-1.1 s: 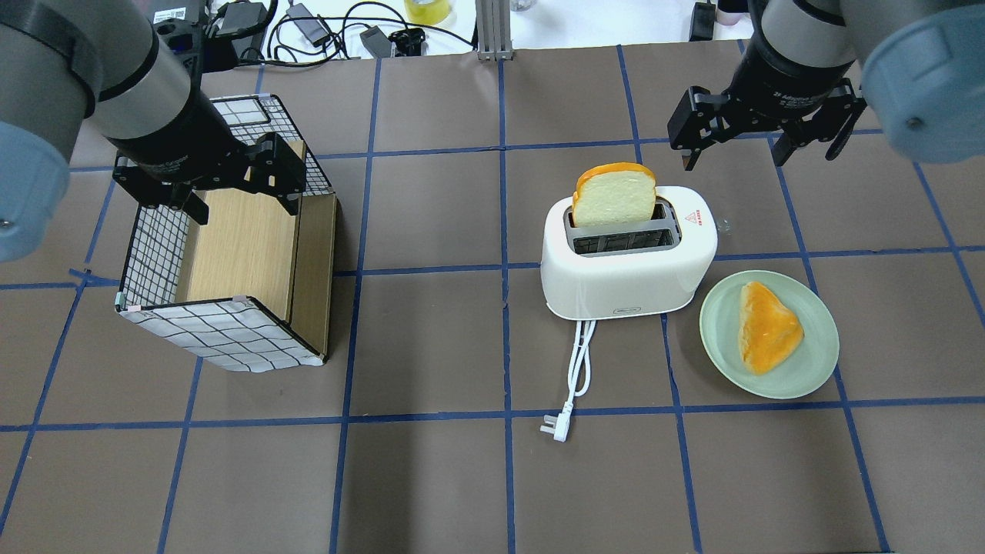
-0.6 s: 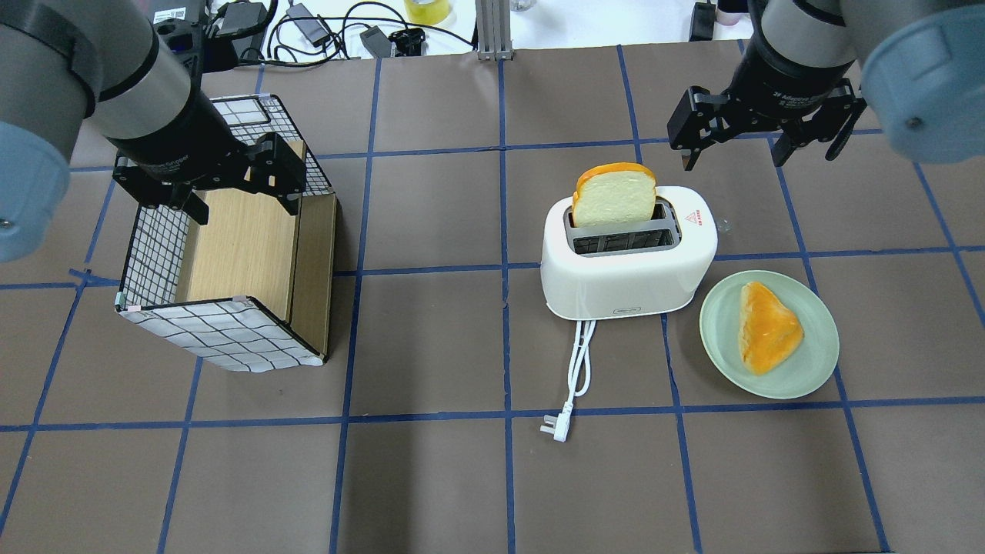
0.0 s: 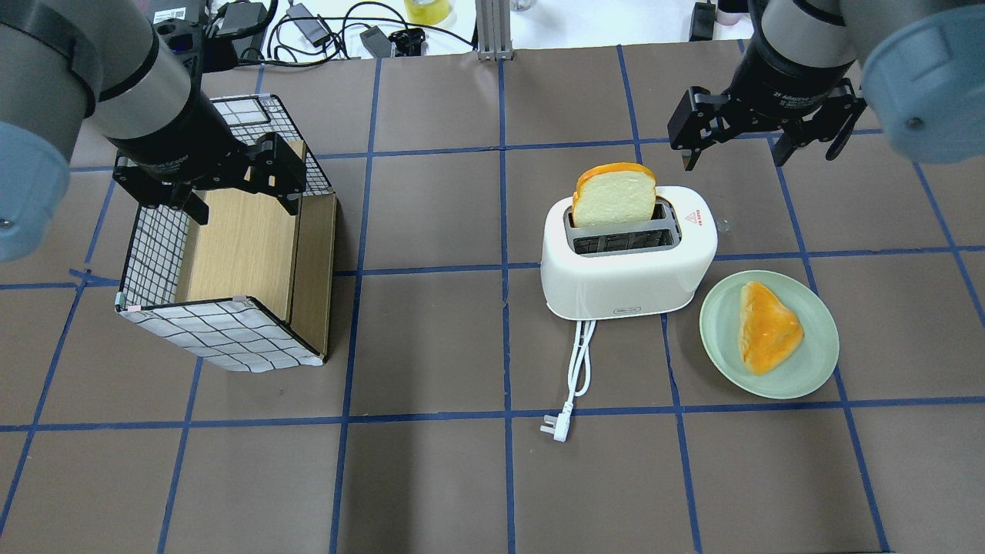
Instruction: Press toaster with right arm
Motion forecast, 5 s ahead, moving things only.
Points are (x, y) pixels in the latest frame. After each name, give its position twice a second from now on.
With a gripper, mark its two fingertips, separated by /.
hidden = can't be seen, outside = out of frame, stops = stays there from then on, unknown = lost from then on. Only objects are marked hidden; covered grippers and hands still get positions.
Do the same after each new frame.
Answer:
robot's right gripper: (691, 162)/(773, 159) (691, 162)/(774, 159) (699, 158)/(781, 151) (793, 139)/(866, 126) (787, 149)/(797, 148) (740, 184)/(740, 184) (738, 191)/(738, 191) (733, 199)/(733, 199) (725, 209)/(726, 209) (720, 226)/(720, 226) (719, 231)/(719, 231)

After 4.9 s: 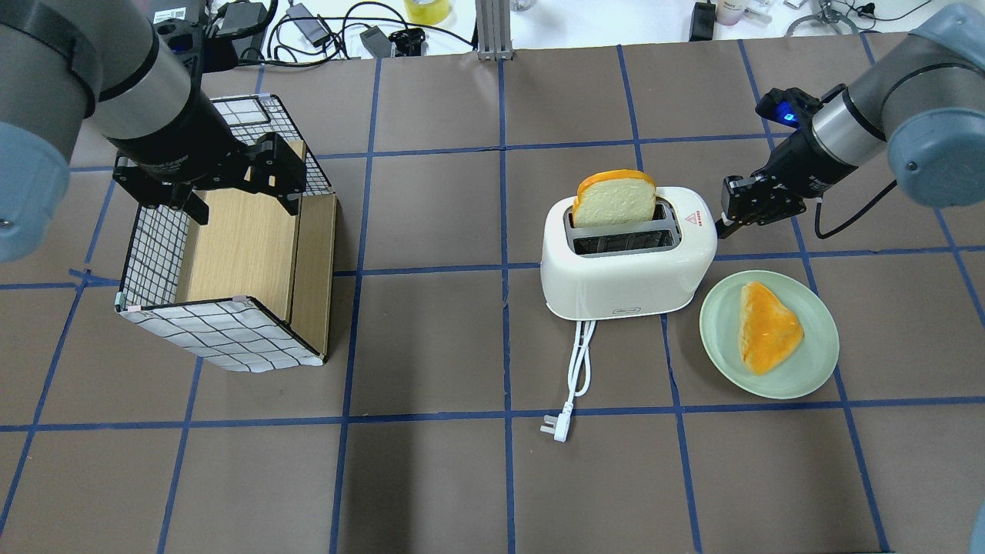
robot's right gripper: (719, 230)/(719, 230) (718, 232)/(718, 232) (717, 236)/(717, 236) (726, 229)/(726, 229) (764, 191)/(766, 191) (797, 161)/(834, 164) (759, 125)/(842, 134) (699, 121)/(784, 130) (666, 132)/(747, 139) (669, 131)/(750, 137) (684, 129)/(766, 133)

